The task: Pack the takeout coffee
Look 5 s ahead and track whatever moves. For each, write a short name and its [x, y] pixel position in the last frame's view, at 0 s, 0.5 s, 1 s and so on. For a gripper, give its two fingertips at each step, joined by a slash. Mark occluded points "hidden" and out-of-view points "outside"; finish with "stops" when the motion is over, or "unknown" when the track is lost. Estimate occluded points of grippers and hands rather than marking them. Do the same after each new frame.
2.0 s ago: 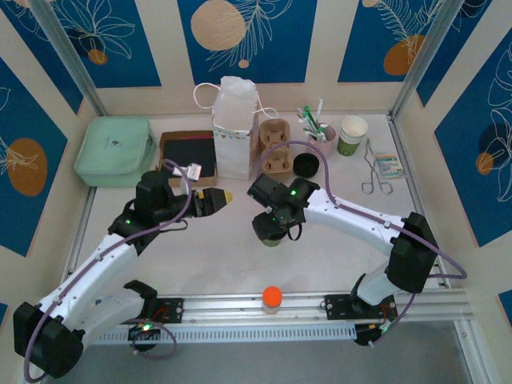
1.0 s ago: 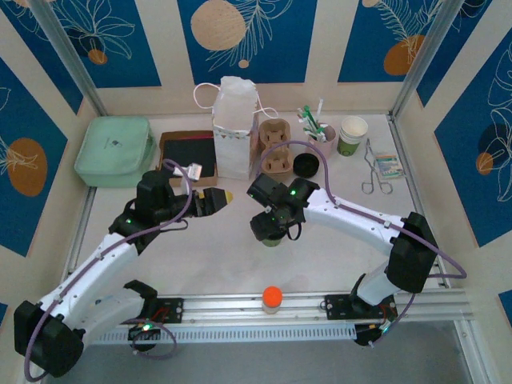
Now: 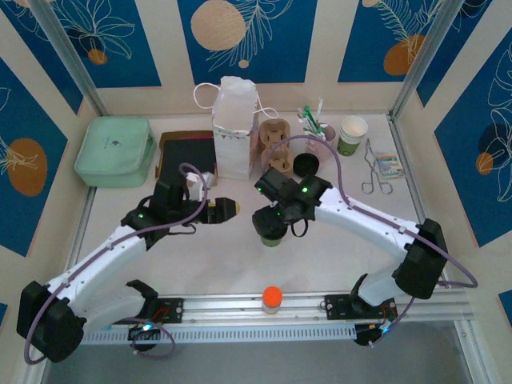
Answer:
robot's left gripper: [223, 209]/[239, 208] [238, 218]/[256, 219] [245, 219]/[262, 221] [248, 219]/[265, 221] [251, 220]/[265, 222] [251, 220]/[266, 221] [251, 220]/[266, 221] [252, 219]/[267, 221] [252, 219]/[267, 221] stops
robot's right gripper: [264, 224]/[288, 212] [284, 219]/[310, 214] [282, 221]/[307, 217] [282, 221]/[307, 218] [283, 221]/[307, 219] [284, 222]/[307, 221] [285, 219]/[307, 218] [285, 221]/[303, 221] [285, 219]/[298, 220] stops

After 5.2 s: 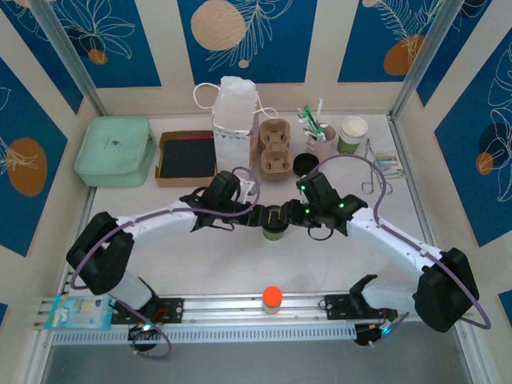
green paper cup: [274, 226] [277, 224] [277, 224] [276, 223] [276, 223] [276, 223] [276, 223] [276, 223] [274, 223] [274, 223] [303, 210]
black cup lid: [275, 219] [278, 217] [278, 217] [277, 216] [277, 216] [277, 216] [277, 216] [277, 216] [275, 216] [275, 216] [306, 203]
robot's left gripper: [257, 216]/[268, 218] [260, 211]/[271, 213] [256, 209]/[271, 211] [253, 191]/[273, 194] [233, 193]/[253, 195] [217, 203]/[237, 203] [215, 205]/[236, 205] stops
robot's right gripper: [284, 216]/[294, 218] [286, 217]/[295, 218] [287, 217]/[299, 218] [285, 208]/[305, 208] [271, 211]/[297, 208] [268, 218]/[294, 214] [267, 215]/[293, 211] [267, 215]/[291, 211] [266, 216]/[288, 213] [267, 216]/[287, 213] [297, 202]/[316, 202]

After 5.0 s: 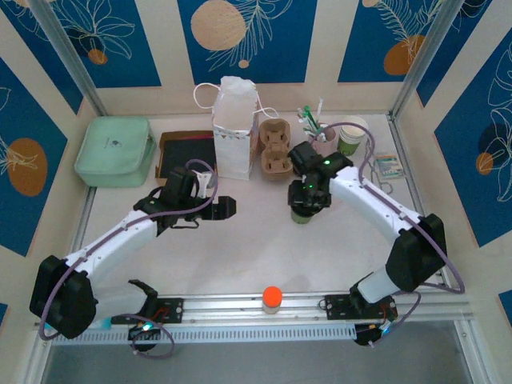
green paper cup: [303, 210] [338, 209] [369, 208] stops
black cup lid: [306, 203] [342, 202] [373, 201] [376, 200] [376, 200] [376, 200] [376, 200] [376, 200] hidden hidden hidden
robot's left gripper: [213, 207]/[234, 207] [213, 207]/[234, 206] [213, 207]/[234, 206] [212, 206]/[232, 206] [212, 206]/[232, 206] [211, 206]/[232, 205] [199, 206]/[219, 201] [191, 208]/[209, 201] stops
robot's right gripper: [298, 201]/[317, 202] [343, 198]/[362, 204] [368, 196]/[386, 205] [368, 194]/[391, 206] [366, 188]/[391, 201] [323, 172]/[346, 179] [296, 171]/[309, 177] [290, 170]/[299, 175] [288, 168]/[295, 173] [288, 166]/[293, 169] [290, 165]/[290, 165]

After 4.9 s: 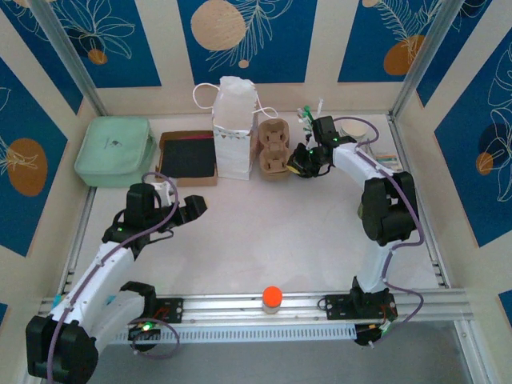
robot's right gripper: [289, 167]/[290, 168] [294, 156]/[294, 156] [294, 165]/[295, 166] [295, 167]/[301, 171] [293, 155]/[307, 160] [280, 143]/[295, 145] [277, 141]/[292, 142] [278, 148]/[292, 148] stops

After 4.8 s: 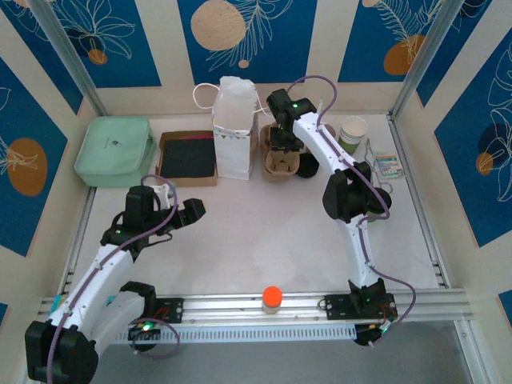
brown cardboard cup carrier: [282, 147] [286, 149] [298, 149] [302, 150] [308, 153] [315, 158] [321, 162] [327, 165] [327, 163] [320, 160] [313, 156]
white paper bag: [235, 130] [235, 130] [235, 130] [235, 130] [235, 130] [238, 138] [243, 151] [247, 164] [250, 173] [251, 178] [253, 183]
robot's left gripper: [186, 214]/[204, 206] [184, 212]/[202, 205] [177, 187]/[197, 180] [183, 132]/[203, 125] [203, 112]/[217, 110] [217, 118]/[218, 118] [217, 128]/[217, 128] [226, 162]/[226, 162] [231, 175]/[231, 175] [236, 184]/[238, 183] [223, 181]/[244, 176]
robot's right gripper: [280, 149]/[291, 149] [283, 151]/[292, 151] [294, 151]/[304, 151] [298, 151]/[308, 151] [306, 155]/[316, 155] [311, 159]/[321, 160] [313, 163]/[323, 164] [324, 167]/[334, 168] [326, 164]/[336, 166] [328, 161]/[338, 163] [326, 159]/[336, 159]

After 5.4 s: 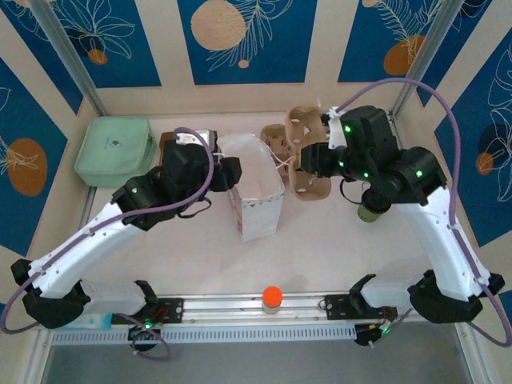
brown cardboard cup carrier: [308, 153] [283, 149] [266, 148] [258, 150] [252, 153] [250, 156] [250, 159] [250, 162] [251, 168] [253, 171] [254, 175]
robot's left gripper: [211, 164]/[234, 162] [193, 150]/[216, 148] [205, 149]/[226, 149] [211, 151]/[222, 151] [215, 153]/[221, 152] [218, 153]/[221, 153] [220, 153]/[223, 153] [218, 153]/[221, 153] stops
robot's right gripper: [304, 155]/[315, 154] [273, 149]/[283, 146] [263, 150]/[273, 148] [256, 152]/[266, 149] [246, 154]/[256, 151] [246, 155]/[255, 153] [246, 159]/[254, 156] [247, 162]/[255, 159] [250, 168]/[257, 165] [252, 172]/[260, 169] [251, 176]/[258, 173]

